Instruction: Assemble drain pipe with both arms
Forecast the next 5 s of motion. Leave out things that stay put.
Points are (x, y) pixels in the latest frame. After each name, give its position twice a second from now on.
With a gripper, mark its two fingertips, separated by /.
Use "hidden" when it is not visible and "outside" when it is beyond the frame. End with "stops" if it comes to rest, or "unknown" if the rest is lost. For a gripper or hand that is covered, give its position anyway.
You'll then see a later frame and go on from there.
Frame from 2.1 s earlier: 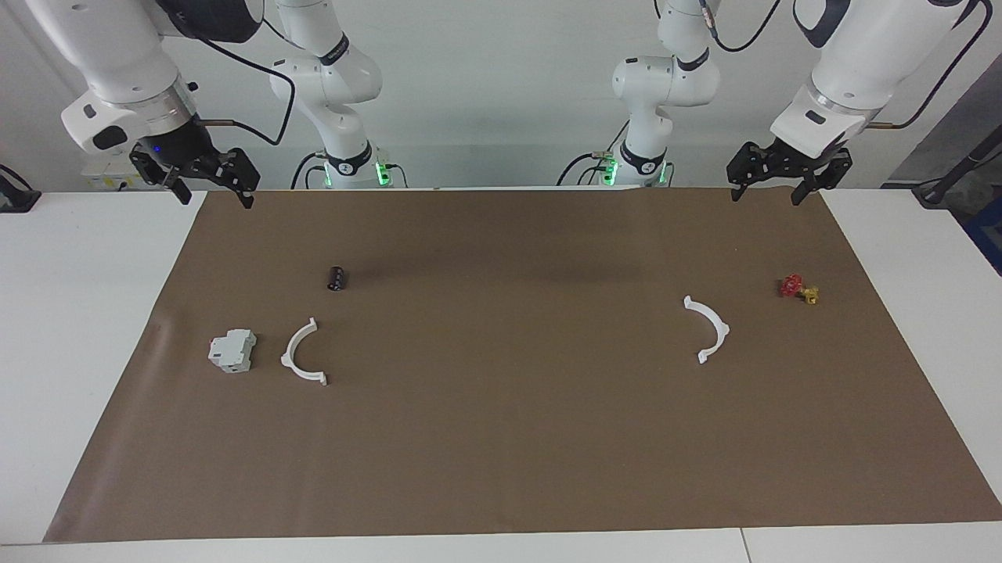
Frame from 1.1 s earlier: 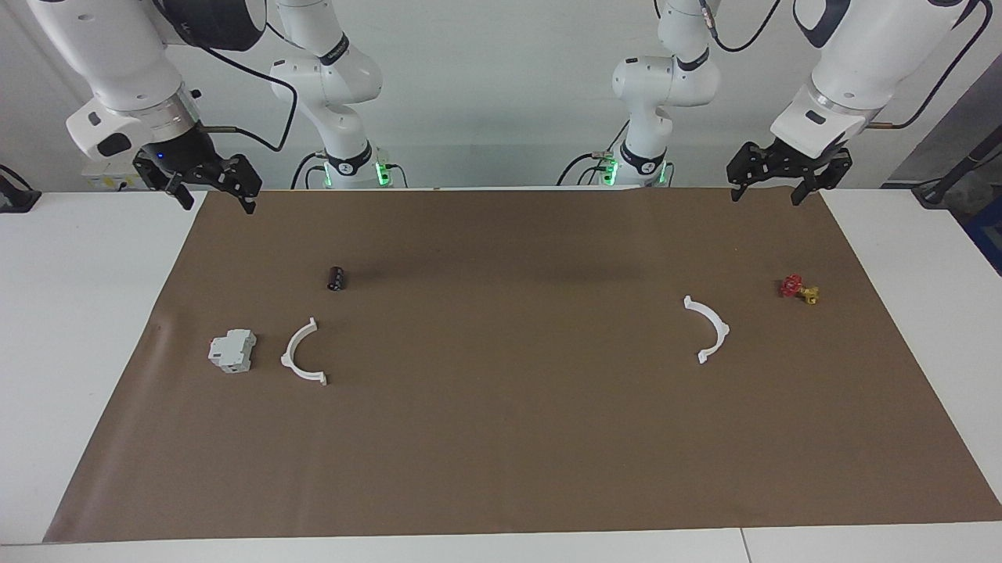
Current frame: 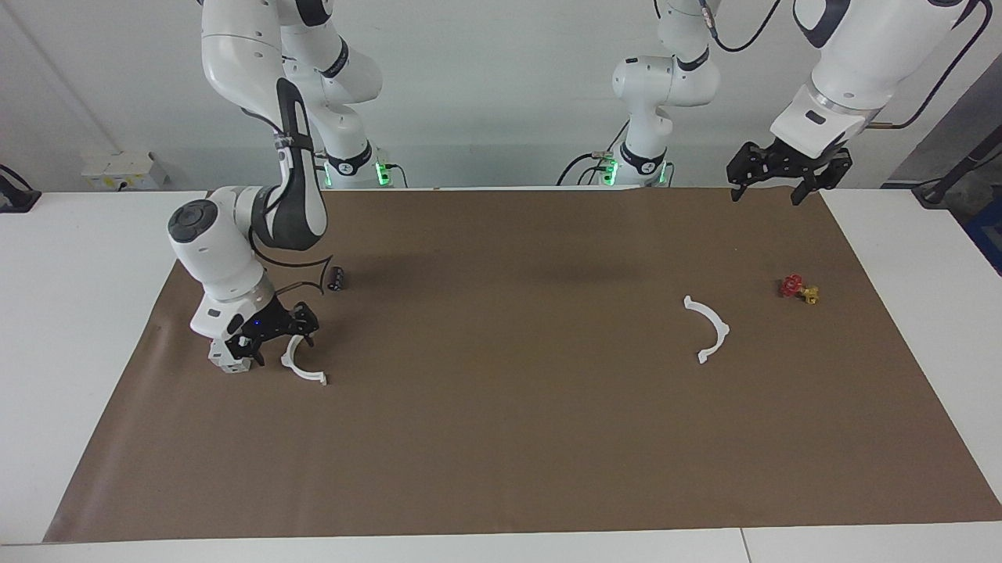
white half-ring pipe clamp: (302, 352) (300, 353) (308, 352) (336, 348) (469, 340) (499, 336) stops
robot's left gripper: (741, 195)/(797, 197) (741, 195)/(797, 197) (741, 195)/(797, 197) (741, 195)/(797, 197) (741, 195)/(797, 197) (741, 195)/(797, 197) (741, 195)/(797, 197) (741, 195)/(798, 197) (745, 199)/(800, 201) (733, 243)/(783, 241) (722, 289)/(767, 286)
robot's right gripper: (263, 363)/(308, 346) (278, 373)/(300, 363) (286, 367)/(296, 363) (371, 357)/(381, 353) (460, 354)/(469, 351) (484, 348)/(493, 345) (481, 348)/(489, 345) (460, 349)/(495, 339) (334, 315)/(383, 314) (235, 274)/(286, 279) (165, 248)/(218, 252)

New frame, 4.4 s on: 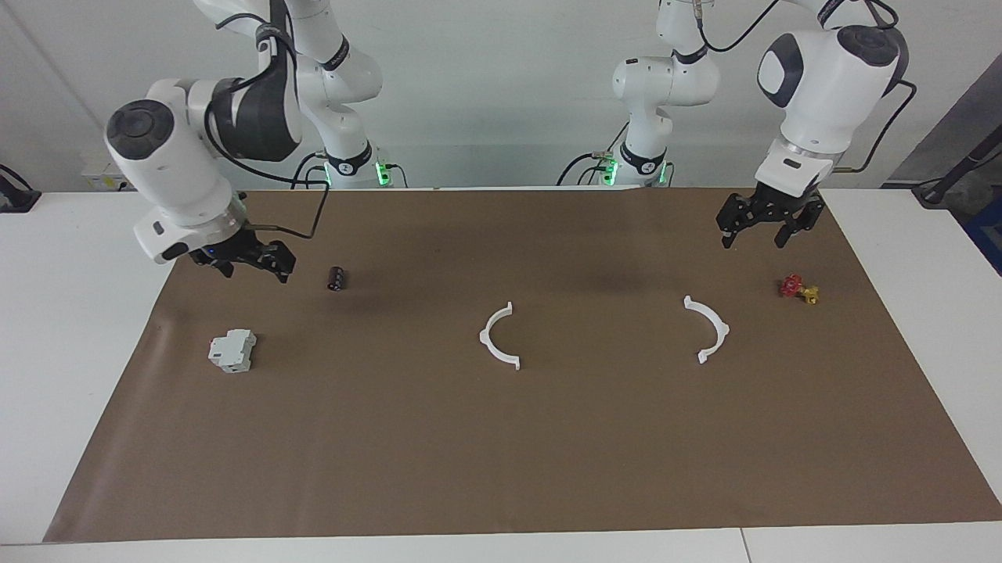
white half-ring pipe clamp: (709, 328) (709, 328) (709, 328) (709, 328) (709, 328) (709, 328) (708, 329) (659, 328) (591, 329) (564, 339) (546, 332)
robot's left gripper: (737, 235)/(787, 234) (721, 282)/(767, 279) (726, 303)/(766, 297) (713, 321)/(749, 310) (711, 324)/(746, 313) (706, 327)/(736, 318) (718, 327)/(724, 325) (669, 324)/(676, 322) (597, 321)/(604, 318) (567, 338)/(573, 335) (555, 327)/(561, 324)
robot's right gripper: (250, 279)/(301, 284) (169, 254)/(222, 259) (152, 197)/(211, 200) (175, 199)/(234, 202) (195, 202)/(253, 205) (184, 200)/(242, 203) stops

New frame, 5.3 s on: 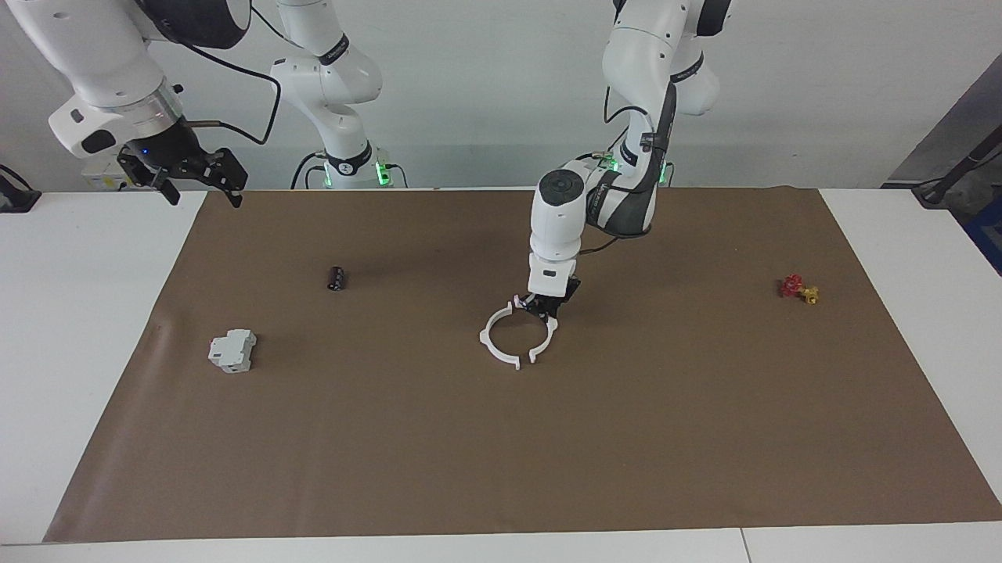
robot's left gripper: (546, 323)/(552, 319) (543, 323)/(549, 319) (544, 327)/(550, 324) (540, 327)/(546, 324) (539, 326)/(545, 323) (537, 329)/(544, 326) (537, 329)/(543, 326) (526, 333)/(555, 319) (548, 325)/(584, 307) (707, 269)/(754, 260) (759, 242)/(809, 239)
robot's right gripper: (177, 199)/(235, 202) (177, 199)/(235, 202) (177, 199)/(235, 202) (177, 199)/(235, 202) (177, 199)/(235, 202) (177, 199)/(235, 202) (177, 199)/(235, 202) (177, 199)/(235, 202) (177, 199)/(235, 202) (188, 200)/(246, 202) (198, 201)/(256, 203)

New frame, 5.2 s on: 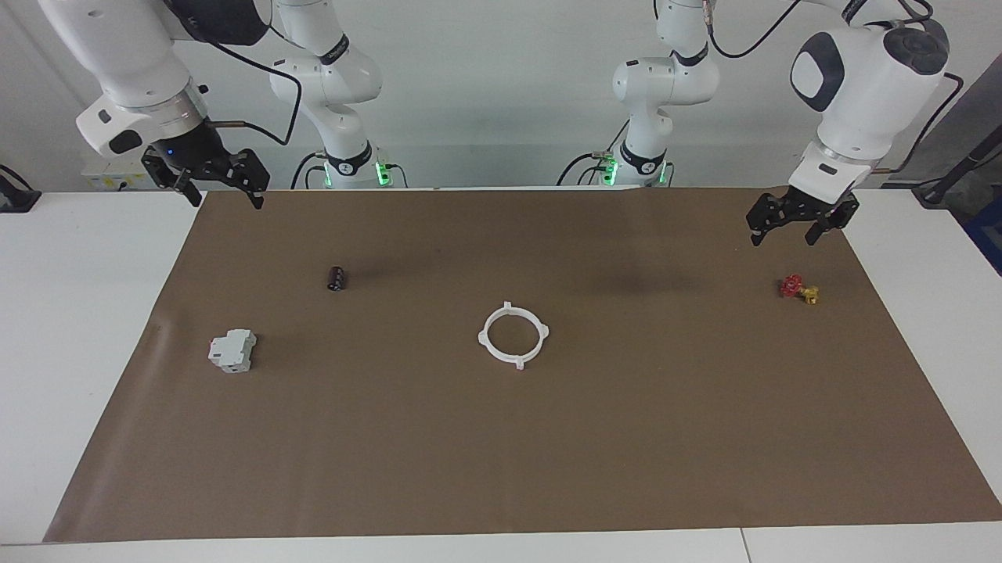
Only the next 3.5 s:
robot's left gripper: (761, 240)/(812, 239) (768, 225)/(822, 224) (740, 194)/(794, 197) (734, 192)/(788, 195) (744, 192)/(797, 194) (751, 198)/(805, 199) stops

